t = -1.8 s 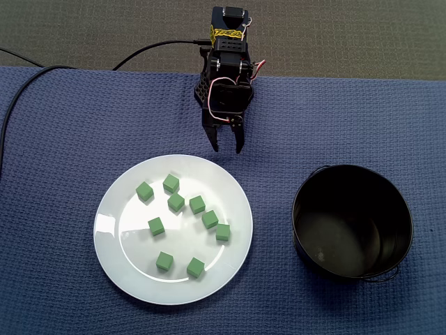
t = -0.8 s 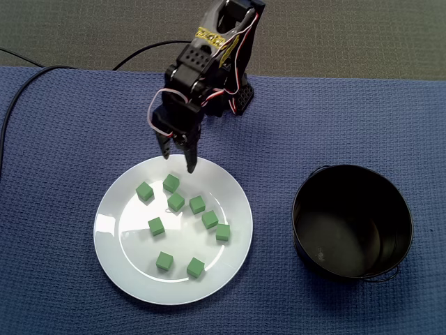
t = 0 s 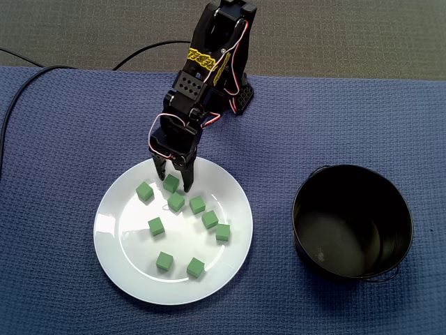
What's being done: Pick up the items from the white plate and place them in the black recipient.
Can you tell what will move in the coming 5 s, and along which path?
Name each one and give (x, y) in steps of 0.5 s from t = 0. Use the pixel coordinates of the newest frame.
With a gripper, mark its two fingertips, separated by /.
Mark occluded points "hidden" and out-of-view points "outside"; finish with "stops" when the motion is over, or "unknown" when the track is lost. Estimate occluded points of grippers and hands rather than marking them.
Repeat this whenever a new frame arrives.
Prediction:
green cube: (171, 184) (179, 171) (268, 191) (358, 217) (370, 229) stops
green cube: (176, 202) (176, 202) (176, 202) (176, 202) (176, 202) (176, 202) (176, 202) (176, 202) (174, 202) (173, 192) (260, 187)
gripper: (160, 183)/(172, 191) (164, 180)/(166, 181) (249, 169)/(251, 170) (350, 221)/(352, 222) (331, 208)/(358, 217) (193, 195)/(201, 216) (168, 187)/(183, 206) (163, 195)/(179, 212) (164, 203)/(171, 211) (166, 200)/(167, 202) (230, 184)/(231, 185)

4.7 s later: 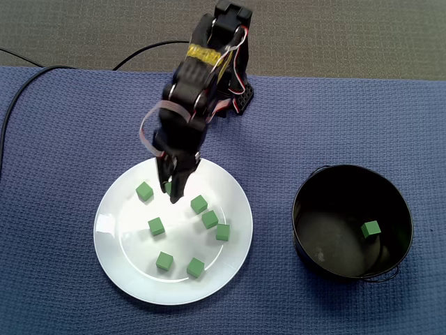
green cube: (172, 188) (318, 186) (351, 234) (352, 232) (353, 232) (353, 232) (353, 232) (353, 232) (352, 230) stops
green cube: (199, 204) (199, 204) (199, 204) (199, 204) (199, 204) (199, 204) (206, 195) (217, 180) (270, 210) (322, 239) (343, 251)
gripper: (163, 193)/(164, 194) (310, 194)/(312, 195) (342, 226)/(351, 231) (248, 192)/(274, 194) (180, 198)/(206, 197) (181, 211)/(206, 209) (183, 213)/(187, 213) (210, 183)/(212, 184) (335, 196)/(337, 196) (345, 205)/(364, 211) (239, 179)/(254, 179)

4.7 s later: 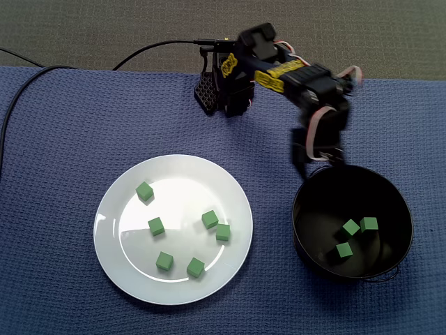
green cube: (351, 228) (351, 228) (351, 228) (351, 228) (351, 228) (351, 228) (353, 224) (357, 216) stops
green cube: (343, 251) (343, 251) (343, 251) (343, 251) (343, 251) (343, 251) (346, 259) (350, 269) stops
green cube: (210, 219) (210, 219) (210, 219) (210, 219) (216, 205) (264, 187) (324, 208) (323, 228) (319, 226) stops
gripper: (313, 187)/(333, 190) (220, 181)/(237, 181) (205, 213)/(224, 213) (200, 227)/(219, 227) (202, 223)/(205, 223) (244, 179)/(246, 180) (336, 219)/(337, 220) (271, 205)/(278, 233) (211, 212)/(198, 243) (221, 218)/(211, 245) (224, 223)/(223, 226)

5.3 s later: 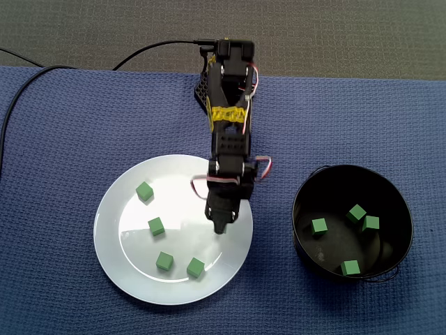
green cube: (220, 226) (276, 219) (331, 212) (342, 210) stops
green cube: (144, 191) (144, 191) (144, 191) (144, 191) (144, 191) (144, 191) (143, 190) (144, 179) (323, 187) (359, 236) (356, 249)
gripper: (224, 219)/(223, 221) (300, 195)/(301, 196) (332, 202)/(353, 207) (179, 158)/(199, 181) (128, 167)/(150, 193) (132, 184)/(147, 203) (129, 195)/(132, 198) (134, 182)/(134, 184) (306, 195)/(308, 195) (346, 216)/(368, 225) (169, 189)/(176, 227)

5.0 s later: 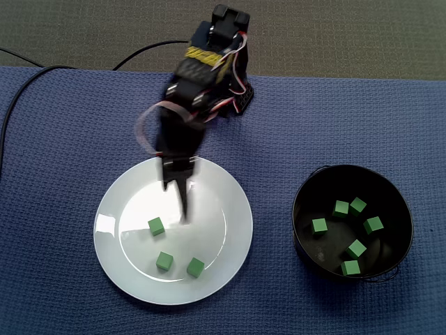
green cube: (156, 226) (156, 226) (156, 226) (180, 186) (204, 145) (315, 211) (341, 232) (345, 238) stops
gripper: (169, 189)/(176, 227) (151, 206)/(149, 240) (155, 217)/(155, 228) (157, 220)/(157, 222) (207, 151)/(207, 151) (341, 212)/(343, 214) (313, 199)/(351, 217) (193, 238)/(231, 257) (181, 258)/(217, 275) (183, 265)/(215, 281) (177, 268)/(199, 281)

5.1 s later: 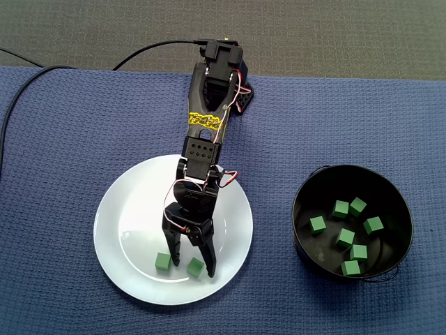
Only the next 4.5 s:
green cube: (345, 238) (345, 238) (345, 238) (346, 238) (343, 245) (341, 250) stops
green cube: (195, 267) (184, 262) (254, 188) (325, 215) (355, 224) stops
green cube: (163, 261) (163, 261) (163, 261) (163, 261) (163, 261) (163, 261) (163, 261) (157, 261) (170, 248) (197, 227)
gripper: (176, 269)/(196, 281) (177, 267)/(179, 268) (242, 201)/(242, 202) (359, 203)/(361, 204) (295, 200)/(332, 207) (116, 226)/(162, 245) (132, 252)/(171, 269) (141, 259)/(164, 269) (141, 261)/(143, 262) (157, 255)/(159, 256)

